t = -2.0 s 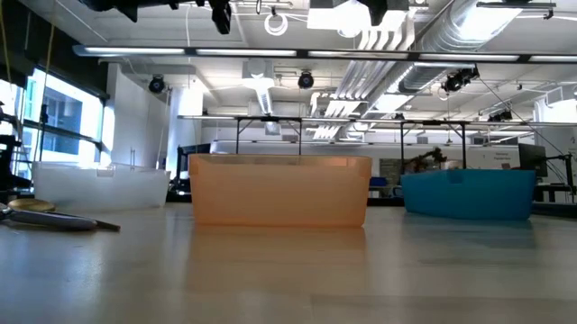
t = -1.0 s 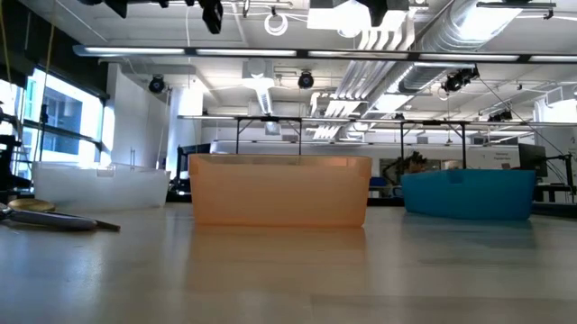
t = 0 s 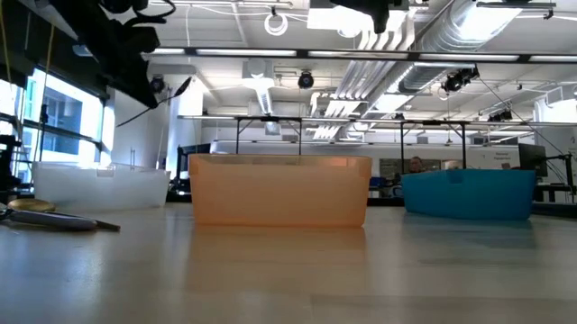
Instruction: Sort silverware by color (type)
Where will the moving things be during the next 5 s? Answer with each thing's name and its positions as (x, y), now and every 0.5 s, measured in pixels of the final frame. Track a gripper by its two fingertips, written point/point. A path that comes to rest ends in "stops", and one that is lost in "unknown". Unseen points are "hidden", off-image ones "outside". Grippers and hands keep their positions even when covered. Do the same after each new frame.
silver spoon: (157, 104) (132, 115) (121, 137) (112, 159) (110, 180) (105, 197) stops
robot's left gripper: (157, 95)/(157, 95) (132, 105)/(132, 105) (123, 124)/(123, 124) (116, 145)/(116, 145) (113, 158)/(113, 158) (112, 176)/(112, 176) (109, 182)/(110, 182) (109, 182)/(111, 183) (107, 182)/(113, 184) (122, 170)/(128, 171) (150, 116)/(156, 115)

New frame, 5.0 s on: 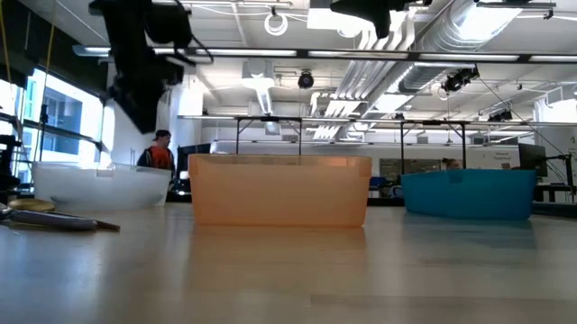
robot's left gripper: (150, 116)/(156, 115) outside outside outside outside stops
robot's right gripper: outside/(329, 8) outside/(329, 8) outside/(328, 2) outside/(328, 1) outside/(328, 1) outside/(328, 1) outside/(328, 1) outside/(328, 1) outside/(329, 3) outside/(329, 5) (323, 17)/(329, 30)

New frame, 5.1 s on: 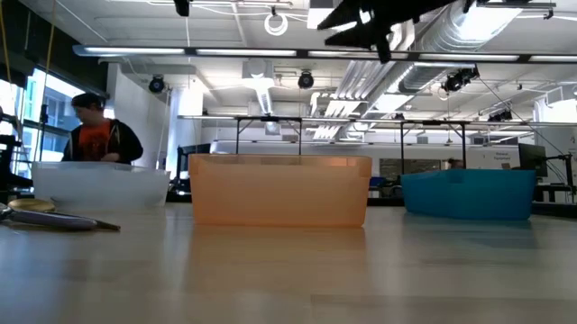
robot's right gripper: (317, 34)/(323, 46) (305, 119)/(314, 127) (308, 186)/(319, 189) (313, 201)/(323, 202) (325, 205)/(332, 205) (350, 212)/(353, 211) (340, 195)/(342, 195) (340, 176)/(342, 176) (331, 170)/(334, 172) (326, 188)/(333, 189) (323, 196)/(333, 198)

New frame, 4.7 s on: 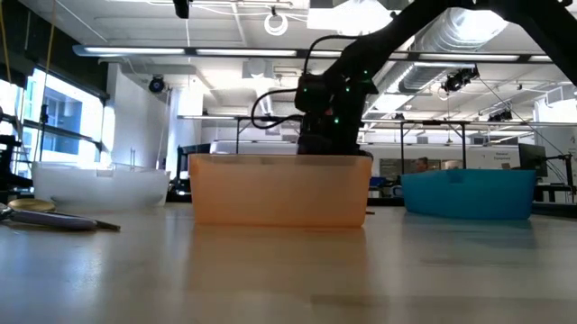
silver fork: hidden hidden hidden hidden hidden hidden (349, 109) (326, 25) (325, 12) (321, 6) hidden
robot's right gripper: (324, 189)/(333, 190) (324, 202)/(334, 203) (328, 204)/(335, 204) (331, 213)/(337, 213) (335, 208)/(335, 208) (338, 168)/(338, 168) (352, 119)/(352, 119) outside outside outside outside

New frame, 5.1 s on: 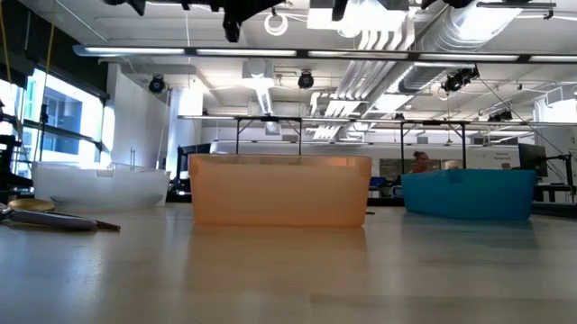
silver fork: hidden (285, 3) (282, 5) (272, 7) hidden hidden hidden (188, 5) (138, 89) (114, 138) (105, 165)
robot's left gripper: outside outside outside outside outside outside outside outside (130, 101)/(130, 101) (98, 143)/(99, 143) (95, 160)/(96, 160)

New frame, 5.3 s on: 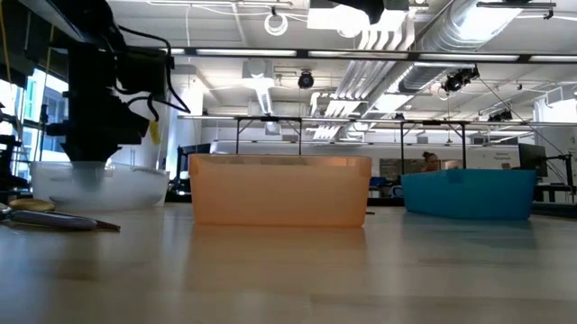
robot's left gripper: (97, 169)/(97, 169) (102, 181)/(103, 182) (103, 184)/(106, 186) (105, 182)/(112, 185) (126, 156)/(132, 157) (182, 50)/(188, 42) outside outside stops
robot's right gripper: outside outside outside outside outside outside outside outside outside outside (316, 36)/(324, 49)

